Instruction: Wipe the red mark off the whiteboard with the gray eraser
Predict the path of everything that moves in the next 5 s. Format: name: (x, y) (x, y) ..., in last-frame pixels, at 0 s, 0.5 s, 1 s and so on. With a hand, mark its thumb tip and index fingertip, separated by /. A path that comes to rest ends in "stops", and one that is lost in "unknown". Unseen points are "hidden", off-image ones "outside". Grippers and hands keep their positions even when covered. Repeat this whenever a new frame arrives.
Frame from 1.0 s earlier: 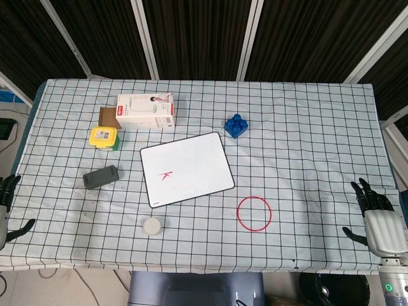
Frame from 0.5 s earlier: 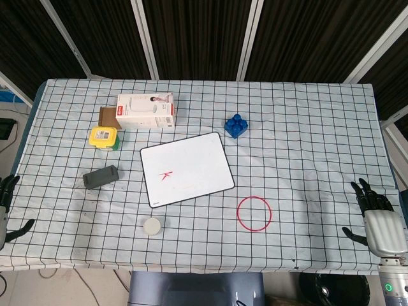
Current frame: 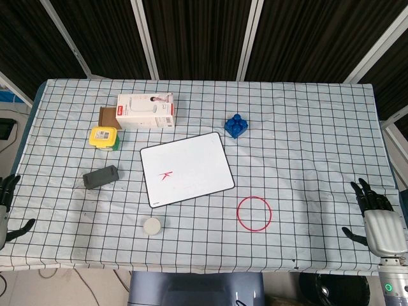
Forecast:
gray eraser: (101, 177) (101, 177) (101, 177) (101, 177) (101, 177) (101, 177) (102, 177) (109, 175) (128, 167) (152, 163) (166, 166)
left robot hand: (34, 220)/(20, 175) (47, 212)/(33, 169) (71, 198)/(64, 156) (91, 187)/(88, 147) (99, 189)/(100, 156) (101, 187)/(102, 161) (100, 188)/(103, 165) (106, 185)/(110, 164) (125, 176)/(131, 157) (147, 173)/(156, 154) (161, 175)/(171, 157)

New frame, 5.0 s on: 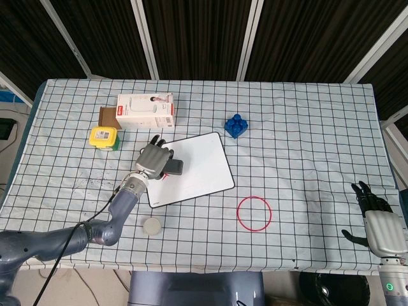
gray eraser: (166, 166) (166, 168) (168, 173) (169, 177) (165, 167) (162, 159) (150, 159) (111, 167) (100, 172) (101, 175) (103, 176)
left robot hand: (161, 175)/(171, 157) (161, 178)/(171, 159) (162, 183)/(173, 164) (163, 186)/(174, 168) (161, 177)/(170, 158) (158, 170)/(166, 150) (146, 169)/(154, 150) (107, 177)/(114, 158) (97, 182)/(104, 163) (98, 186)/(105, 164) (91, 191)/(98, 162)

